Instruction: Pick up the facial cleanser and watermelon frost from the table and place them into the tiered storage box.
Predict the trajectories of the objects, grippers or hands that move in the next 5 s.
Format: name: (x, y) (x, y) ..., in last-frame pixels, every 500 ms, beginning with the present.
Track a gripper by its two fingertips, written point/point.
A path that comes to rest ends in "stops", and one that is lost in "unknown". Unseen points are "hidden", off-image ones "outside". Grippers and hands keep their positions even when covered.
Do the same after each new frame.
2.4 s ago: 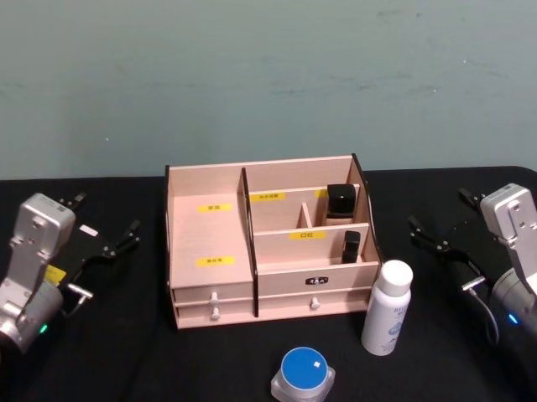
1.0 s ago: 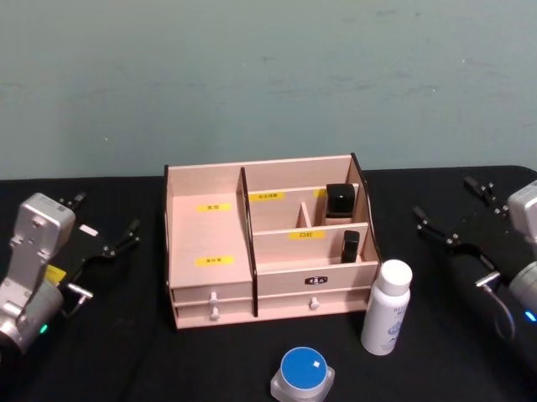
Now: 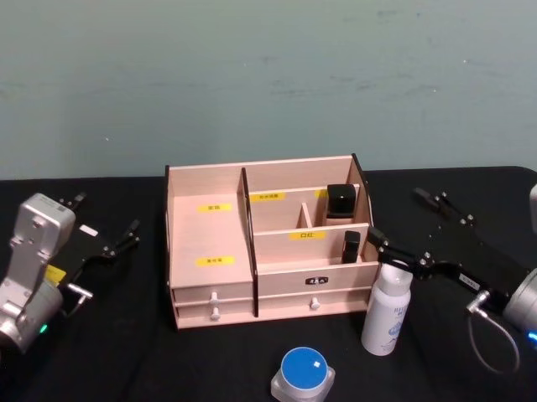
white bottle: (387, 308) (387, 308) (387, 308) (387, 308) (387, 308) (387, 308) (387, 308) (384, 303) (379, 291) (351, 223) (311, 187)
robot's right gripper: (376, 228)/(420, 191) (382, 257)/(426, 220) (385, 284)/(430, 250) (378, 299)/(420, 266) (371, 309)/(412, 277) (362, 300)/(402, 269) (361, 299)/(399, 269) (368, 292)/(392, 273) (364, 285)/(388, 267) (334, 205)/(358, 182) (287, 171)/(310, 148)

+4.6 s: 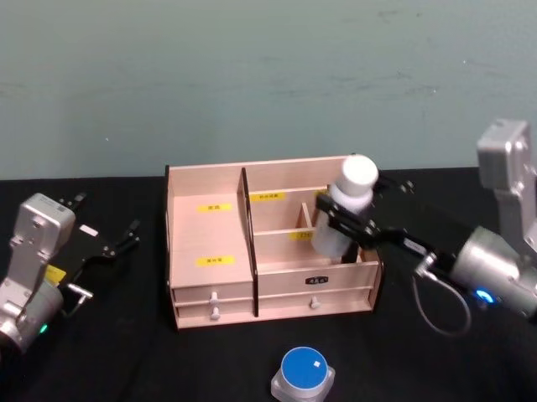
white bottle: (345, 207) (302, 183) (294, 183) (287, 184) (283, 191) (282, 203) (279, 205) stops
robot's right gripper: (324, 193)/(348, 169) (282, 170)/(304, 147) (272, 171)/(293, 148) (267, 173)/(288, 150) (264, 180)/(284, 159) (263, 194)/(283, 173) (260, 199)/(285, 172) (270, 169)/(305, 134) (285, 195)/(323, 150) (341, 274)/(363, 220) (319, 321)/(335, 266)

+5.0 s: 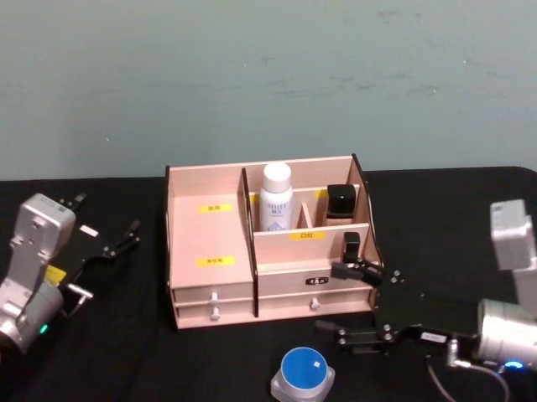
robot's right gripper: (319, 321)/(335, 266) (299, 345)/(314, 290) (291, 375)/(303, 317) (307, 378)/(320, 323) (303, 380)/(316, 327) (292, 387)/(304, 334) (290, 388)/(302, 335) (290, 387)/(302, 334) (288, 391)/(300, 338) (287, 392)/(299, 339) (287, 385)/(296, 344)

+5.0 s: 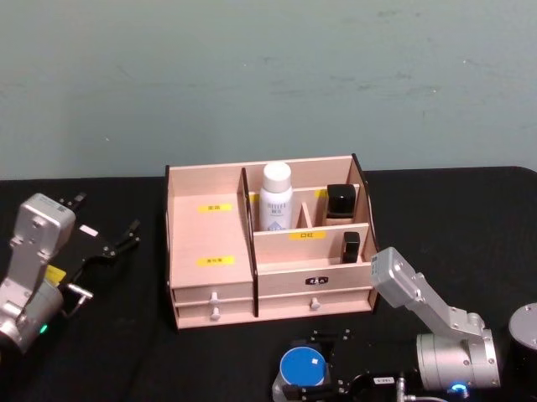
clear jar with blue lid: (301, 380) (301, 380) (294, 358) (266, 318) (244, 292) (223, 269) (210, 253) (210, 248) (210, 243) stops
robot's right gripper: (287, 385)/(296, 344) (288, 384)/(296, 345) (282, 361)/(291, 322) (253, 322)/(262, 280) (227, 288)/(237, 248) (203, 262)/(217, 224) (187, 256)/(206, 220) (192, 244)/(211, 209) (192, 243)/(212, 209) (189, 242)/(208, 209) (191, 243)/(218, 198)

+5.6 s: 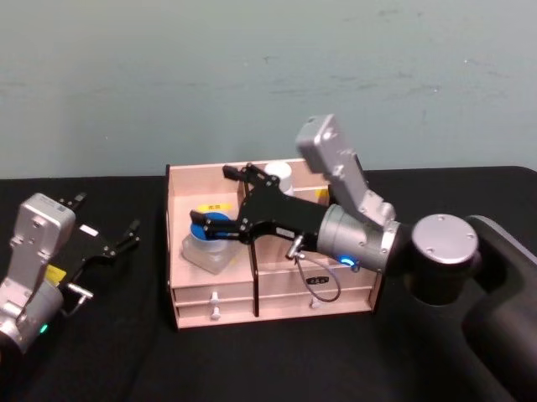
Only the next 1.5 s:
robot's right gripper: (198, 208)/(231, 164) (272, 167)/(314, 130) (377, 173)/(430, 148) (402, 182)/(455, 163)

